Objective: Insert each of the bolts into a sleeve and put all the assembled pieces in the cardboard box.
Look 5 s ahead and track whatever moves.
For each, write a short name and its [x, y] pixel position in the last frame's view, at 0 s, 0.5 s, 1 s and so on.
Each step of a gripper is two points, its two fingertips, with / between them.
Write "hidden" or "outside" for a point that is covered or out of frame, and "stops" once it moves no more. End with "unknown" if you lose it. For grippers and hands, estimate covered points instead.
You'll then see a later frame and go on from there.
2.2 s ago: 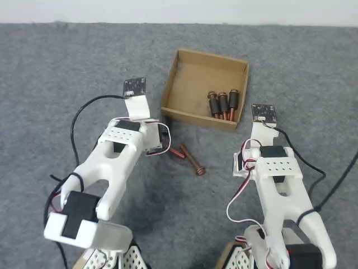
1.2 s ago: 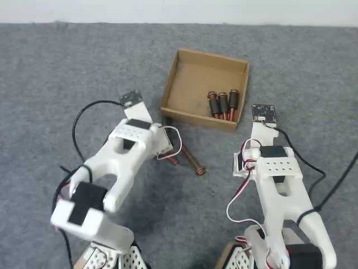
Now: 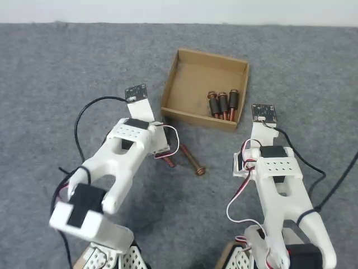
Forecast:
copper bolt: [162, 154] [157, 152] [146, 158] [148, 158] [148, 157] [143, 156] [139, 153] [137, 152] stops
black sleeve: hidden hidden hidden hidden hidden hidden [219, 122] [214, 109] [205, 88] [193, 104] [188, 124]
left gripper: [153, 149]/[160, 145] [152, 144]/[158, 142] [147, 146]/[153, 148] [147, 147]/[153, 148] [145, 146]/[151, 147] [140, 146]/[147, 146] [135, 143]/[141, 143] [132, 142]/[139, 142] stops
right gripper: [244, 160]/[255, 160] [244, 160]/[255, 160] [244, 160]/[255, 160] [244, 160]/[255, 160] [244, 160]/[255, 160] [238, 152]/[248, 152] [221, 133]/[231, 132] [209, 112]/[219, 110] [199, 90]/[210, 89] [188, 106]/[199, 103] [183, 127]/[194, 123]

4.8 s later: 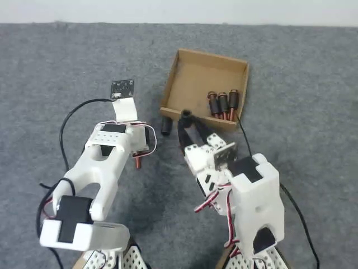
copper bolt: [136, 151] [136, 151] [136, 144] [134, 120] [131, 88] [169, 93] [190, 111] [190, 103] [193, 103] [189, 103] [188, 111]
black sleeve: [186, 118] [191, 133] [194, 138] [193, 138] [192, 139] [191, 140] hidden [191, 140] stops
left gripper: [132, 142]/[139, 141] [132, 142]/[139, 141] [131, 135]/[138, 134] [129, 112]/[137, 112] [126, 83]/[135, 82] [164, 88]/[174, 90] [185, 107]/[195, 110] [185, 99]/[195, 101] [188, 98]/[198, 101] [184, 99]/[194, 101] [184, 107]/[193, 109]
right gripper: [181, 122]/[192, 117] [186, 136]/[197, 132] [188, 141]/[199, 137] stops

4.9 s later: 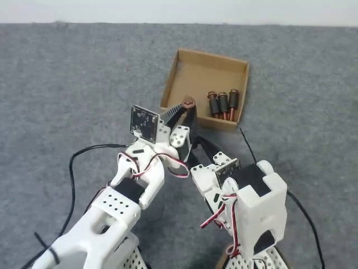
copper bolt: [188, 110] [190, 116] [189, 125] [189, 132] [191, 135] [191, 136] [191, 137] [192, 137] [193, 137] [200, 134] [219, 104]
black sleeve: [191, 140] [191, 139] [191, 139] [191, 139] [192, 139] [192, 139] [192, 139] [192, 139] [193, 138] [200, 136] [219, 105]
left gripper: [183, 105]/[193, 108] [185, 112]/[195, 114] [184, 121]/[194, 123] [184, 127]/[196, 131] [184, 128]/[202, 136] [184, 128]/[204, 137] [178, 126]/[200, 135] [131, 114]/[156, 115] [99, 129]/[122, 124] [98, 141]/[106, 138] [100, 150]/[104, 148]
right gripper: [186, 142]/[197, 138] [186, 141]/[197, 136] [186, 142]/[197, 137] [186, 142]/[197, 136] [187, 141]/[198, 136] [187, 141]/[198, 136] [187, 141]/[198, 136] [187, 141]/[198, 136] [188, 140]/[199, 135] [194, 137]/[206, 132] [210, 105]/[227, 101]

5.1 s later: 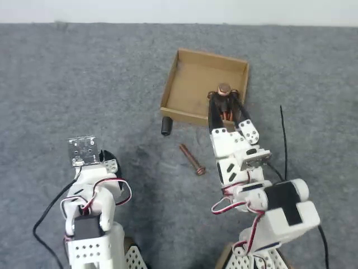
copper bolt: [224, 96] [214, 61] [208, 64] [203, 67] [200, 92] [203, 99] [204, 102] stops
black sleeve: [223, 98] [213, 62] hidden hidden [200, 89] [203, 96] [204, 99] stops
right gripper: [213, 97]/[232, 94] [205, 63]/[222, 59] [201, 65]/[216, 62] [197, 67]/[210, 64] [195, 90]/[206, 88] [197, 97]/[209, 95] [196, 96]/[211, 94] [186, 103]/[201, 100] [169, 117]/[185, 112] [157, 128]/[172, 123] [158, 129]/[173, 124]

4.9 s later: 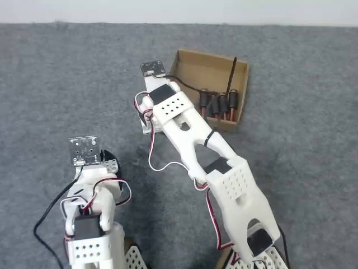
black sleeve: hidden [167, 126] [167, 126] [167, 126] [167, 126] [194, 142] [220, 159] [247, 175] [260, 174] [274, 173] [274, 173]
left gripper: [100, 151]/[104, 150] [100, 151]/[104, 150] [100, 151]/[104, 150] [100, 151]/[104, 150] [100, 151]/[104, 150] [99, 151]/[103, 150] [98, 151]/[102, 150] [97, 151]/[101, 150] [99, 154]/[103, 153] [101, 156]/[106, 156] [105, 130]/[119, 132]
right gripper: [157, 128]/[172, 123] [162, 129]/[176, 126] [164, 137]/[177, 136] [163, 132]/[175, 130] [162, 127]/[172, 125] [188, 142]/[199, 141] [215, 158]/[226, 158] [241, 174]/[253, 174] [255, 172]/[266, 174] [269, 170]/[279, 174] [269, 170]/[279, 174]

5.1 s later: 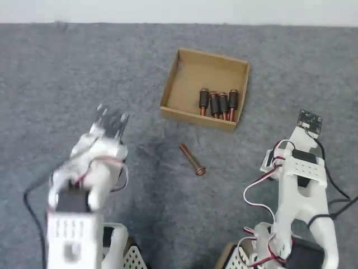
copper bolt: [192, 160] [192, 160] [192, 160] [192, 160] [192, 160] hidden hidden [148, 143] [131, 137] [130, 136] [117, 135]
left gripper: [106, 124]/[122, 127] [167, 141]/[175, 153] [182, 150]/[183, 165] [189, 154]/[189, 166] [196, 159]/[195, 168] [195, 152]/[196, 159] [179, 143]/[184, 147] [146, 133]/[153, 134] [127, 128]/[133, 127] [126, 127]/[132, 126] [112, 126]/[119, 125]
right gripper: [269, 170]/[279, 174] [269, 170]/[279, 174] [277, 168]/[286, 173] [277, 168]/[286, 173] [277, 168]/[287, 173] [278, 167]/[287, 171] stops

